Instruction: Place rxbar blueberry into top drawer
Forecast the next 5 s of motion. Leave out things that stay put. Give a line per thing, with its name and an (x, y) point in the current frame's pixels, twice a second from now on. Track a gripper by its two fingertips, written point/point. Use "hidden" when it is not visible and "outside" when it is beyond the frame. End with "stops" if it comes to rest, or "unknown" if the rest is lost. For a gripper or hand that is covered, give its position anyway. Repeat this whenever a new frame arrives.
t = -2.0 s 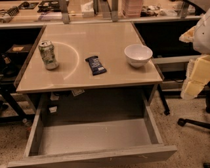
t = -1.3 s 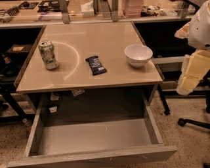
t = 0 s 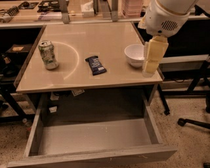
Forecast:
robot gripper: (148, 75)/(139, 27) (137, 67)/(130, 20) (125, 60)/(117, 16) (118, 56)/(109, 14) (117, 57)/(109, 15) (113, 59)/(103, 21) (106, 60)/(96, 27) (102, 62)/(92, 29) (98, 66)/(88, 35) (96, 72)/(87, 41) (103, 77)/(93, 44)

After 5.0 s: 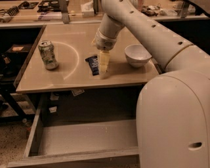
robot gripper: (103, 77)/(93, 44) (100, 74)/(89, 43) (98, 74)/(88, 44) (98, 76)/(89, 48) (97, 76)/(89, 52) (96, 74)/(90, 56) (94, 72)/(92, 60) (94, 72)/(92, 60) (95, 72)/(92, 60) (93, 72)/(90, 61) (93, 72)/(90, 61)

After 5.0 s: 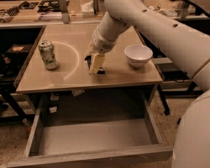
dark blue RXBAR blueberry bar: (94, 65) (95, 76) (95, 82) (96, 88) (95, 100) (93, 108) (93, 112) (92, 122) (92, 125) stops
robot gripper: (93, 72)/(90, 61) (93, 85)/(91, 72) (93, 92)/(91, 77) (92, 98)/(91, 83) (91, 110)/(90, 95) (88, 117)/(88, 102) (88, 121)/(88, 106) (86, 131)/(87, 115) (87, 133)/(88, 118) (87, 133)/(88, 119) (88, 133)/(89, 119)

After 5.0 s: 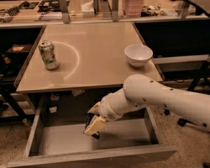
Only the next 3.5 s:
dark blue RXBAR blueberry bar: (92, 126) (90, 128) (89, 130) (89, 132) (88, 134) (88, 132) (89, 129) (89, 133)
robot gripper: (88, 133)/(89, 119) (86, 135)/(87, 122) (84, 136)/(85, 124) (84, 138)/(85, 126) (84, 140)/(85, 128) (83, 139)/(85, 125) (84, 136)/(87, 118) (85, 146)/(93, 109)

